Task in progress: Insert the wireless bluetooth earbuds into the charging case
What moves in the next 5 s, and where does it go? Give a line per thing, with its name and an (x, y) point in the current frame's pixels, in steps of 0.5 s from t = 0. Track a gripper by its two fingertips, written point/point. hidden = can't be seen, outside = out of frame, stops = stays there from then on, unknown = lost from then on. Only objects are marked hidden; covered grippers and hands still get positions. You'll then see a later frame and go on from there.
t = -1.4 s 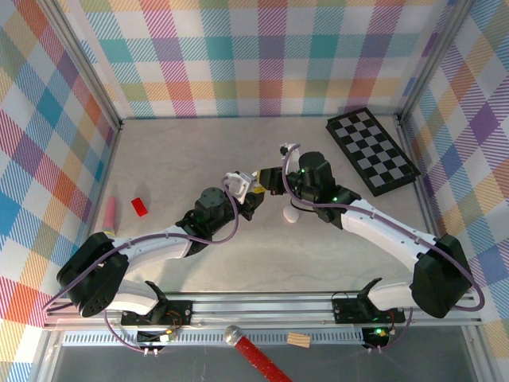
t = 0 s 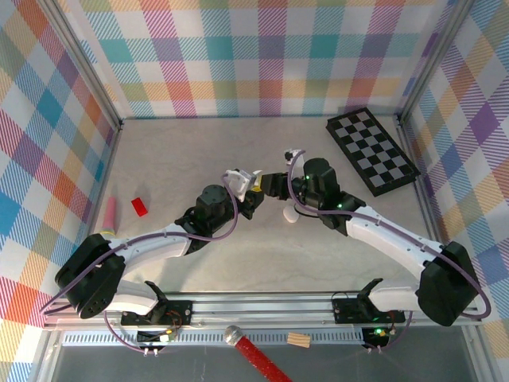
white round charging case: (258, 177) (257, 178) (256, 180) (256, 180) (255, 181) (255, 185) (256, 188) (254, 189) (260, 203) (260, 208) (264, 202)
robot's left gripper: (260, 185)/(264, 187) (259, 184)/(263, 186) (259, 186)/(262, 189) (258, 187)/(261, 189) (259, 187)/(262, 191) (257, 190)/(260, 194) (257, 192)/(260, 196) (253, 190)/(256, 194) (259, 204)/(261, 209) (261, 213)/(261, 217) (253, 199)/(261, 226)
robot's right gripper: (260, 178)/(269, 177) (270, 179)/(281, 179) (264, 180)/(275, 179) (260, 183)/(269, 182) (256, 183)/(268, 182) (260, 170)/(277, 172) (255, 177)/(273, 178) (264, 187)/(281, 185) (268, 210)/(276, 194) (265, 214)/(266, 209) (268, 208)/(270, 204)

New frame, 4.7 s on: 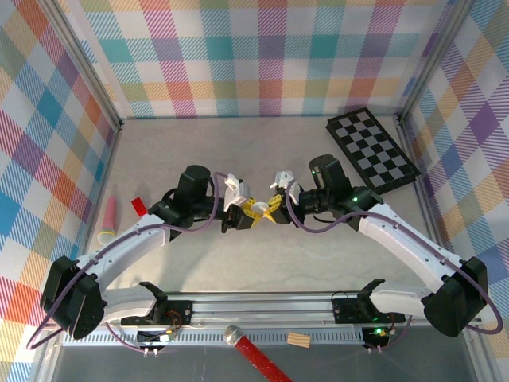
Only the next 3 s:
white round charging case: (259, 208) (267, 198) (262, 203) stops
robot's left gripper: (261, 212)/(262, 218) (244, 199)/(255, 226) (227, 207)/(243, 230) (212, 198)/(234, 217) (169, 193)/(197, 198) (168, 193)/(195, 195) (161, 185)/(188, 184)
robot's right gripper: (265, 213)/(266, 209) (272, 203)/(275, 201) (264, 205)/(267, 205) (258, 201)/(273, 200) (312, 177)/(340, 174) (339, 187)/(365, 187) (335, 185)/(361, 185)

